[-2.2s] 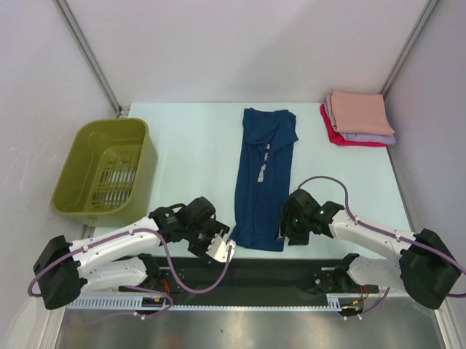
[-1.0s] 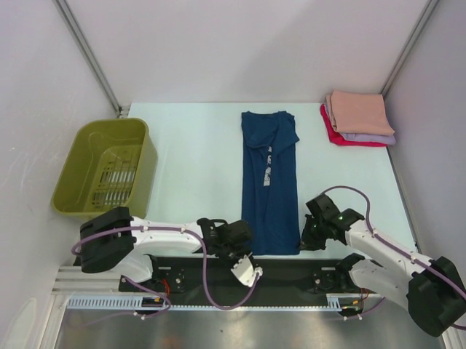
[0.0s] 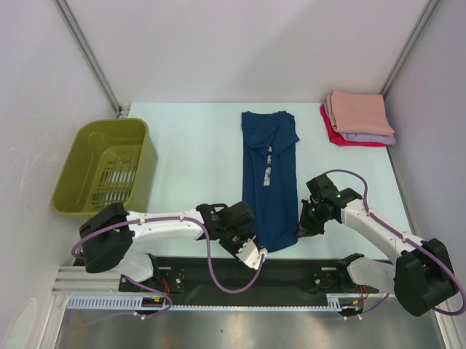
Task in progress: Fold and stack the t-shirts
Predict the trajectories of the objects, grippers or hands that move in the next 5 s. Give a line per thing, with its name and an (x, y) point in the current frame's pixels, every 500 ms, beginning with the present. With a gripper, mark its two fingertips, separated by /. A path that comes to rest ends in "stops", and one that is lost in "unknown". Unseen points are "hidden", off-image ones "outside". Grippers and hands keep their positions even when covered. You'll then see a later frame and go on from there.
navy blue t-shirt: (270, 180) (270, 180) (270, 172) (270, 157) stops
robot's left gripper: (246, 239)/(239, 248) (244, 251)/(243, 251) (254, 194)/(254, 194) (249, 162)/(249, 162) (247, 157)/(249, 159) (245, 152)/(251, 159) (252, 156)/(254, 158) (249, 161)/(250, 161) (249, 158)/(249, 158) (241, 147)/(250, 155) (249, 166)/(251, 172)
robot's right gripper: (296, 236)/(296, 236) (297, 239)/(297, 239) (296, 201)/(296, 201) (291, 166)/(291, 166) (292, 163)/(298, 168) (299, 148)/(307, 153) (288, 162)/(295, 163) (291, 160)/(291, 160) (297, 158)/(297, 158) (295, 156)/(304, 159) (296, 179)/(306, 182)

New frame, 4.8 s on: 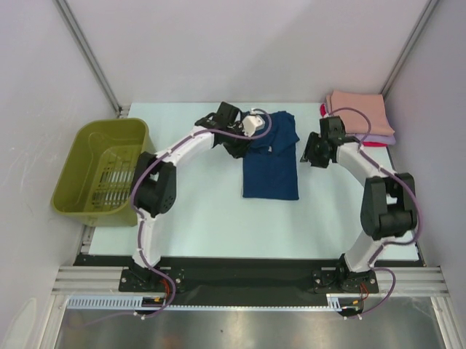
navy blue t-shirt: (270, 155) (270, 155) (270, 155) (272, 169) (273, 183) (273, 179) (274, 175) (275, 173) (275, 173) (274, 172) (288, 156)
robot's left gripper: (243, 151)/(247, 157) (250, 192)/(250, 202) (249, 197)/(249, 197) (243, 203)/(243, 203) (233, 209)/(233, 209) (252, 155)/(252, 155) (254, 146)/(254, 146) (244, 138)/(252, 146) (240, 145)/(248, 153) (226, 140)/(235, 148) (212, 134)/(222, 142)
robot's right gripper: (301, 161)/(311, 164) (292, 198)/(302, 202) (296, 199)/(296, 199) (295, 207)/(295, 207) (297, 219)/(297, 219) (307, 171)/(307, 171) (308, 160)/(308, 160) (307, 149)/(316, 156) (298, 162)/(316, 172) (293, 170)/(295, 172) (303, 148)/(303, 148)

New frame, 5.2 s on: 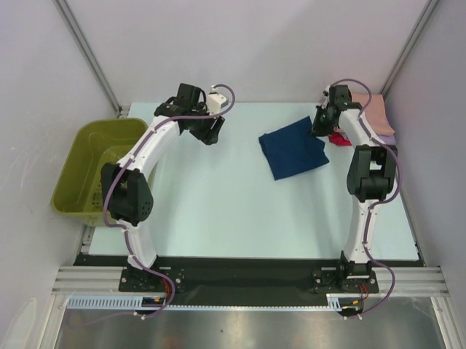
navy blue t-shirt: (294, 149) (317, 127) (331, 116) (341, 106) (349, 103) (352, 103) (355, 106) (357, 111) stops
robot's left gripper: (207, 133)/(217, 141) (203, 135)/(213, 143) (200, 133)/(210, 141) (199, 133)/(209, 142) (198, 133)/(208, 141) (195, 133)/(205, 142) (194, 138)/(204, 146) (194, 140)/(205, 148) (186, 142)/(199, 153) (179, 176)/(196, 190) unknown
robot's right gripper: (311, 135)/(311, 135) (332, 111)/(332, 111) (348, 98)/(348, 98) (355, 86)/(355, 86) (363, 83)/(363, 83) (373, 90)/(373, 90) (377, 90)/(383, 89) (379, 92)/(404, 90) (339, 106)/(365, 108) (304, 157)/(328, 161) unknown

